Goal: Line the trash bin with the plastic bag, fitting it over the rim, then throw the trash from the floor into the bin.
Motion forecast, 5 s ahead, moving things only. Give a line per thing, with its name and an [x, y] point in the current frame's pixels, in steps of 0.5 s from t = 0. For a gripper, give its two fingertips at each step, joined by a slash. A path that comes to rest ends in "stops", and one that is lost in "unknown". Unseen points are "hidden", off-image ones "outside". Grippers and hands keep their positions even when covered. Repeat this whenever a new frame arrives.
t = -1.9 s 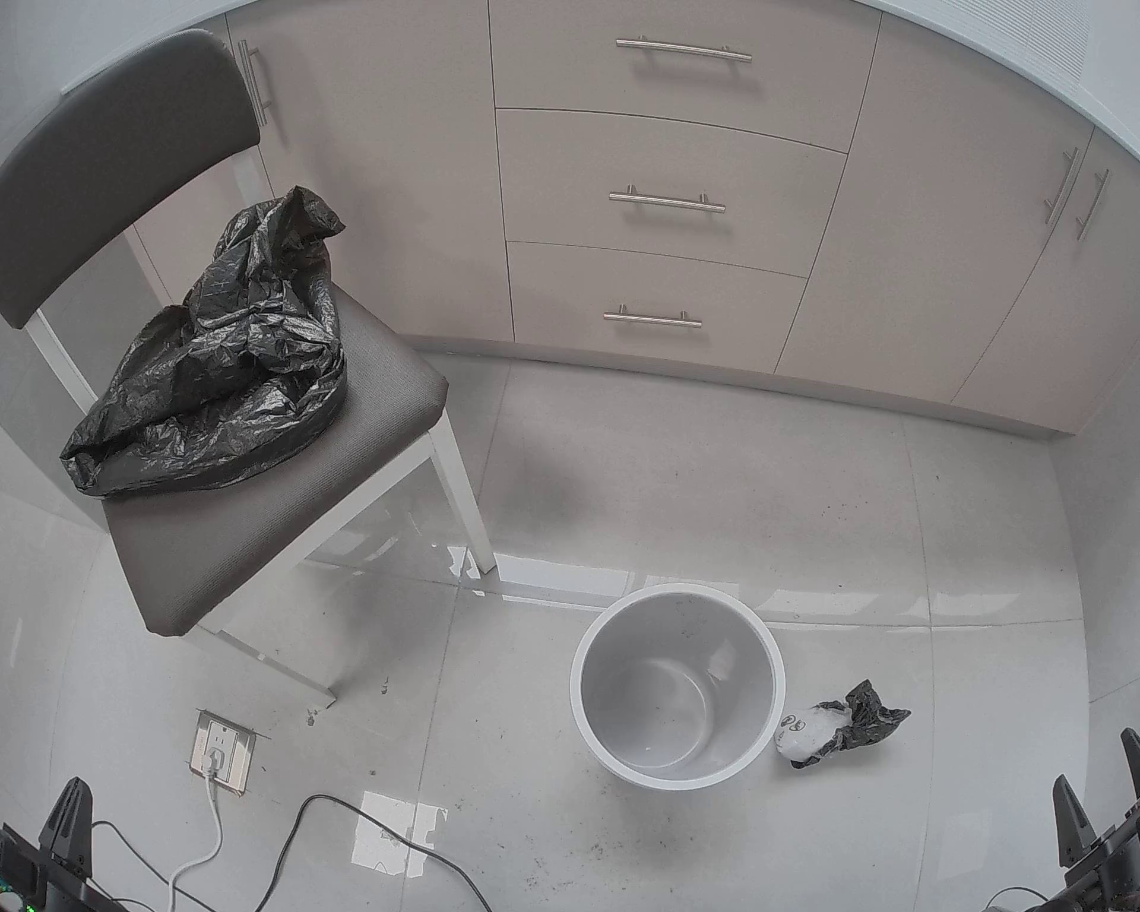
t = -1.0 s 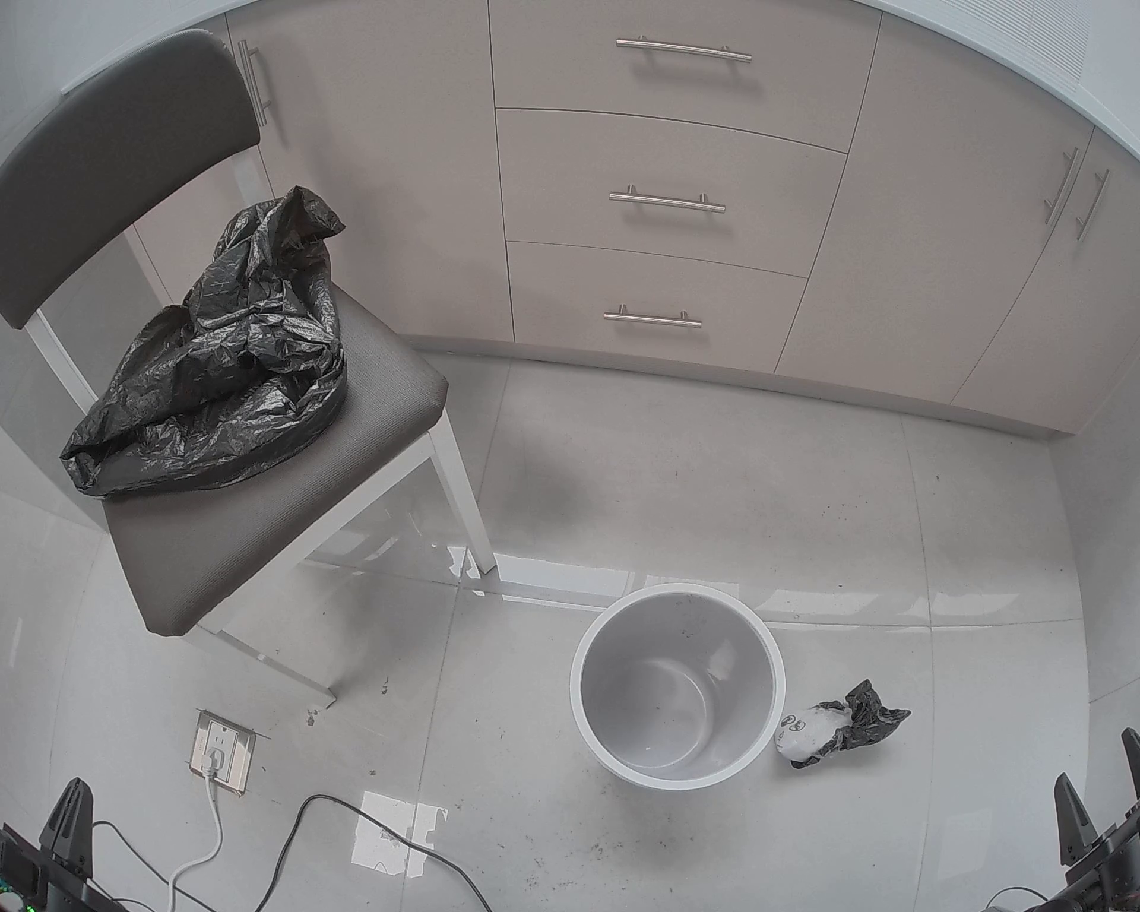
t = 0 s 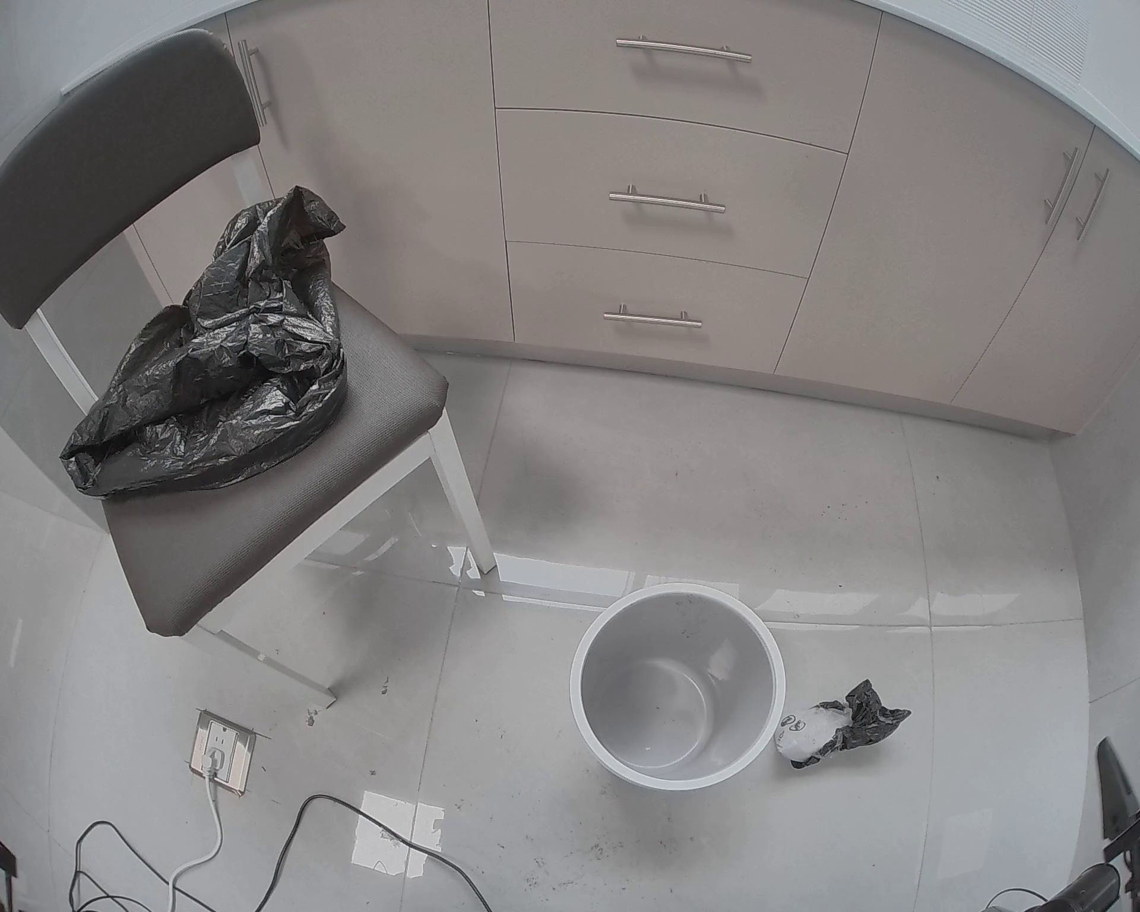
robot's left gripper: outside outside [108, 257]/[112, 257] [221, 299]/[224, 301] [243, 323]/[247, 325] [240, 330]/[243, 332] [230, 337]/[234, 339] [208, 318]/[288, 361] [208, 293]/[279, 345] [231, 304]/[298, 359] [249, 311]/[314, 363]
robot's right gripper: [1108, 737]/outside outside [1124, 368]/outside [1104, 372]/[1124, 417] [1092, 384]/[1113, 426] [1091, 386]/[1112, 427] [1092, 385]/[1113, 427] [1092, 385]/[1113, 427] [1092, 386]/[1113, 428] [1085, 394]/[1108, 434] [1077, 402]/[1101, 440]

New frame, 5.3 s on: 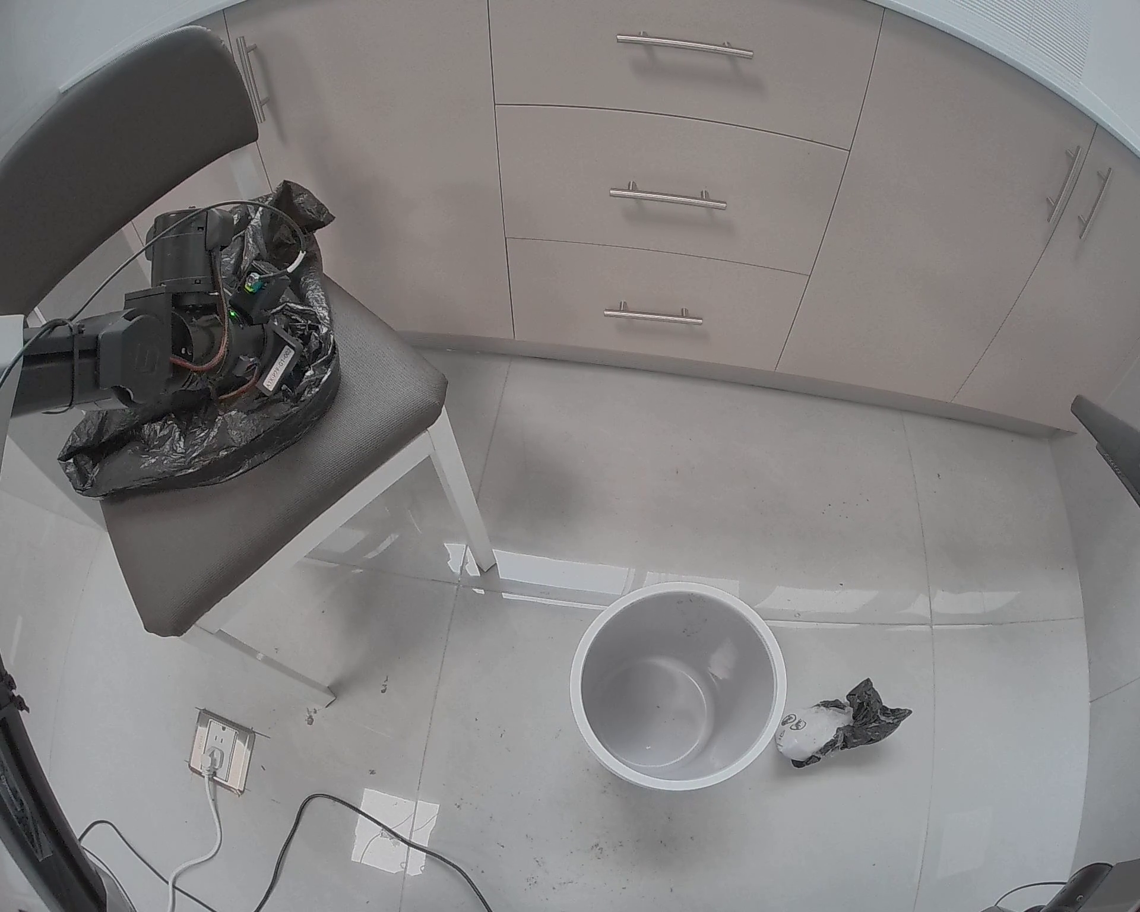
black plastic bag: [221, 365] [222, 358] [218, 361] [258, 372] [389, 382] [544, 402] [608, 416] [609, 421] [595, 410] stops
robot's left gripper: [273, 327]/[296, 345] [285, 322]/[288, 324] [271, 278]/[274, 276] [290, 311]/[293, 306] [391, 223]/[394, 216] [503, 268]/[507, 260] [587, 309]/[592, 301] [583, 311]/[588, 304] [583, 320]/[587, 313] stops
robot's right gripper: [1077, 400]/[1101, 439] [1078, 400]/[1102, 439] [1079, 399]/[1102, 438] [1078, 407]/[1093, 444] [1071, 438]/[1076, 464] [983, 637]/[993, 608] [812, 746]/[878, 677] [612, 691]/[722, 625] [584, 637]/[697, 577] [581, 615]/[697, 558] [558, 652]/[676, 595]

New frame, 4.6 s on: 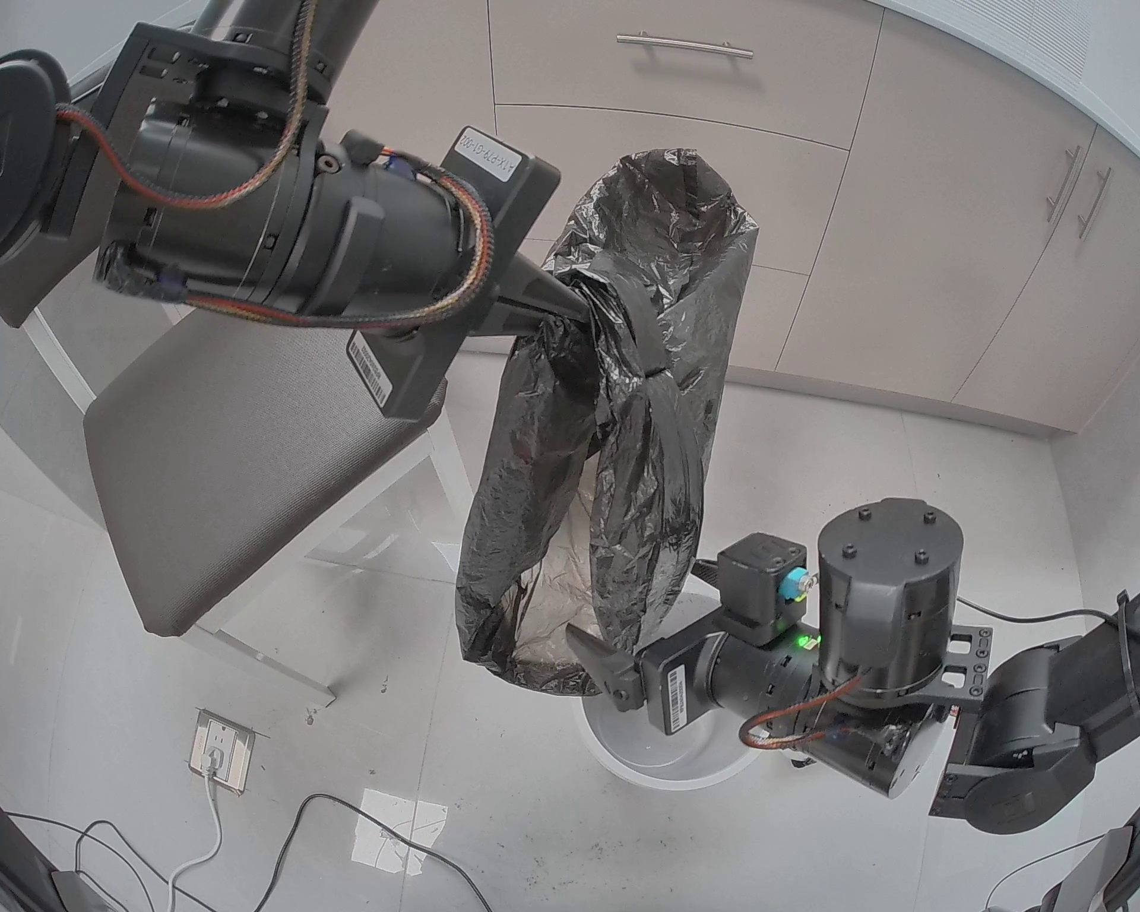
black plastic bag: [604, 420] [595, 413] [596, 426] [610, 446] [676, 491] [743, 537] [788, 607] [809, 689] [806, 727] [791, 736] [775, 745]
robot's left gripper: [580, 324]/[585, 317] [578, 322]/[583, 315] [575, 324]/[580, 317] [575, 338]/[580, 331] [595, 391]/[601, 385] [655, 475]/[661, 469] [696, 593]/[703, 588] [700, 703]/[706, 699] [712, 720]/[718, 717] [691, 757]/[697, 754] [681, 774]/[687, 771]
robot's right gripper: [572, 627]/[690, 567] [562, 651]/[679, 597] [579, 600]/[678, 571] [644, 586]/[650, 584] [723, 613]/[728, 611] [798, 590]/[801, 591] [878, 609]/[881, 610] [881, 716]/[884, 718] [895, 766]/[898, 767] [876, 778]/[879, 778] [847, 766]/[851, 767]

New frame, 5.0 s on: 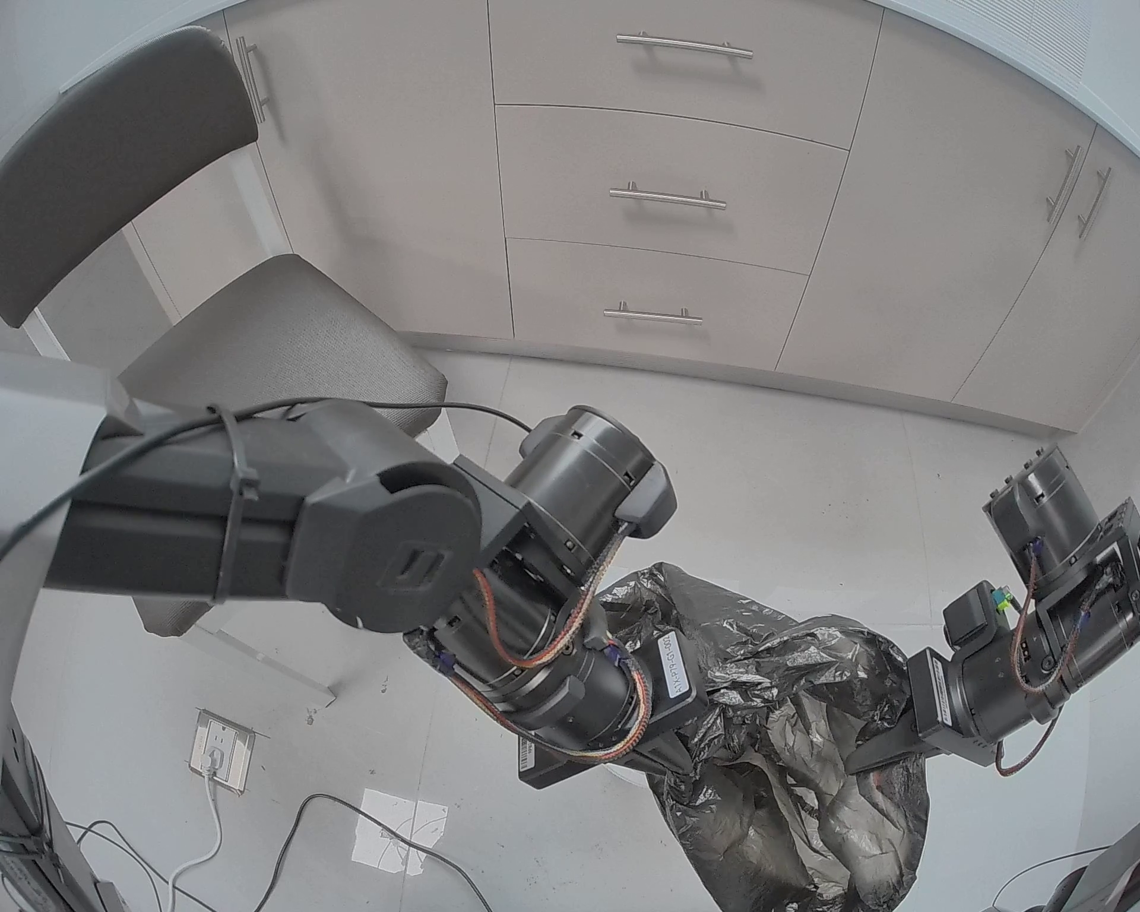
black plastic bag: [775, 745] [768, 738] [761, 732] [729, 711] [702, 688] [702, 705] [704, 723] [706, 721] [700, 706] stops
robot's left gripper: [681, 774]/[687, 771] [669, 768]/[674, 765] [666, 767]/[671, 764] [621, 706]/[626, 704] [598, 663]/[602, 661] [585, 659]/[589, 657] [586, 686]/[590, 685] [583, 691]/[588, 691] [573, 673]/[577, 672] [555, 656]/[560, 655] [554, 653]/[558, 653]
robot's right gripper: [847, 766]/[851, 767] [819, 730]/[823, 731] [827, 718]/[830, 719] [787, 661]/[790, 663] [749, 618]/[752, 620] [729, 607]/[732, 608] [773, 641]/[776, 642] [795, 633]/[798, 633] [784, 598]/[787, 598] stops

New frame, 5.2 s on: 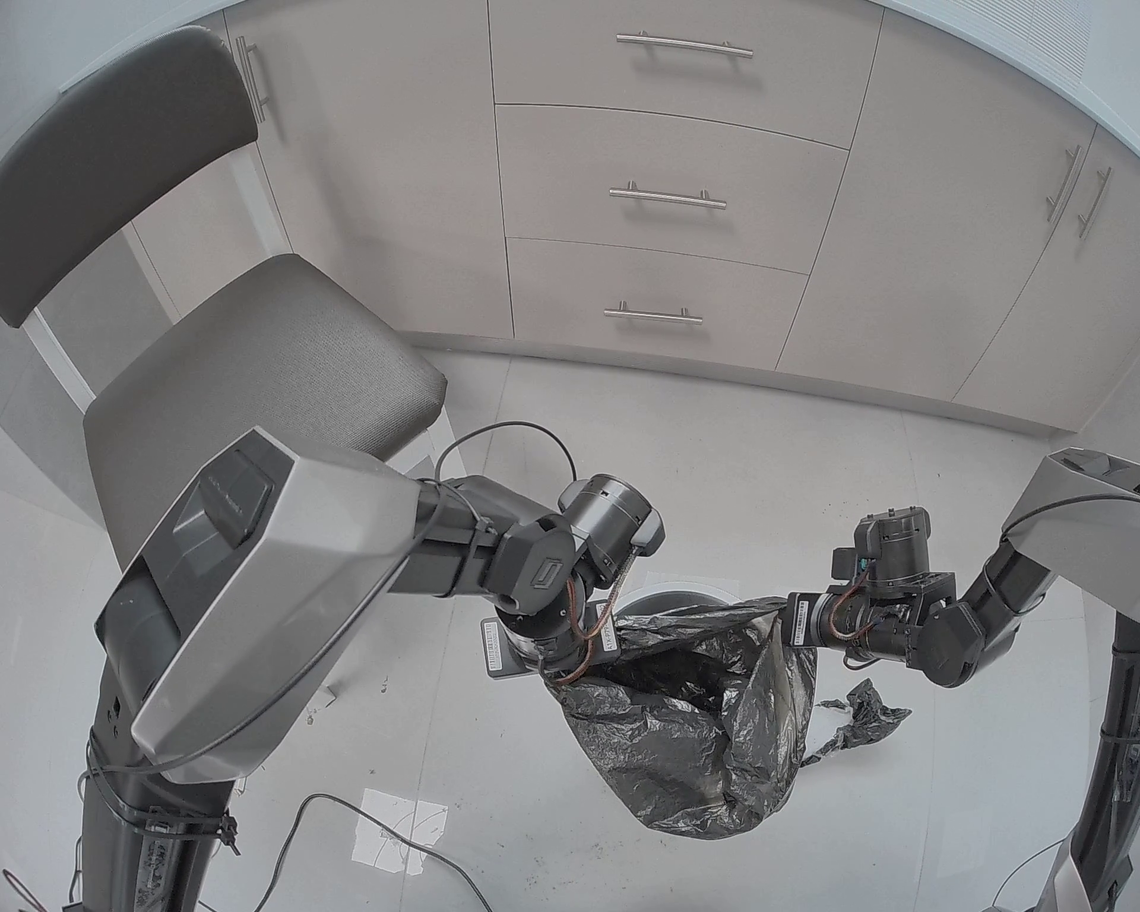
black plastic bag: [691, 712] [688, 709] [686, 705] [685, 702] [681, 693] [678, 685] stops
robot's left gripper: [553, 663]/[558, 662] [556, 660]/[561, 659] [561, 648]/[565, 647] [561, 647]/[566, 646] [561, 648]/[565, 648] [544, 632]/[548, 631] [542, 645]/[546, 645] [547, 652]/[551, 651] [554, 656]/[558, 655] [545, 650]/[549, 648] [545, 648]/[549, 646]
robot's right gripper: [782, 612]/[785, 612] [774, 615]/[788, 615] [740, 605]/[810, 600] [706, 606]/[778, 592] [692, 584]/[764, 570] [699, 576]/[768, 564] [706, 578]/[775, 567] [717, 579]/[785, 569] [721, 573]/[792, 561] [724, 617]/[801, 598] [739, 630]/[817, 611]

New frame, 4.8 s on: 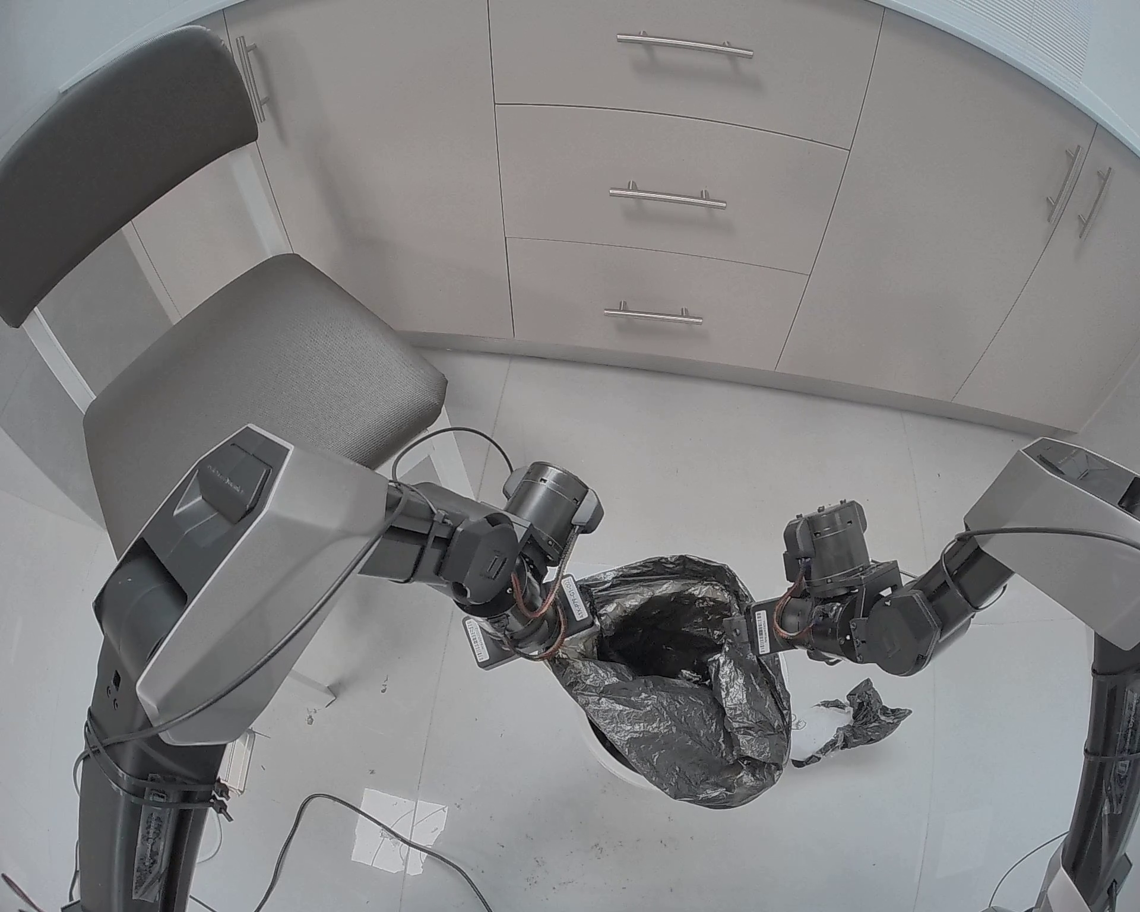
robot's right gripper: [731, 622]/[808, 604] [745, 636]/[822, 618] [765, 655]/[841, 636] [783, 654]/[858, 638] [800, 653]/[874, 638] [794, 660]/[866, 647] [774, 657]/[854, 637] [630, 732]/[720, 691] [596, 747]/[681, 708] [574, 782]/[656, 740] [547, 817]/[627, 769]

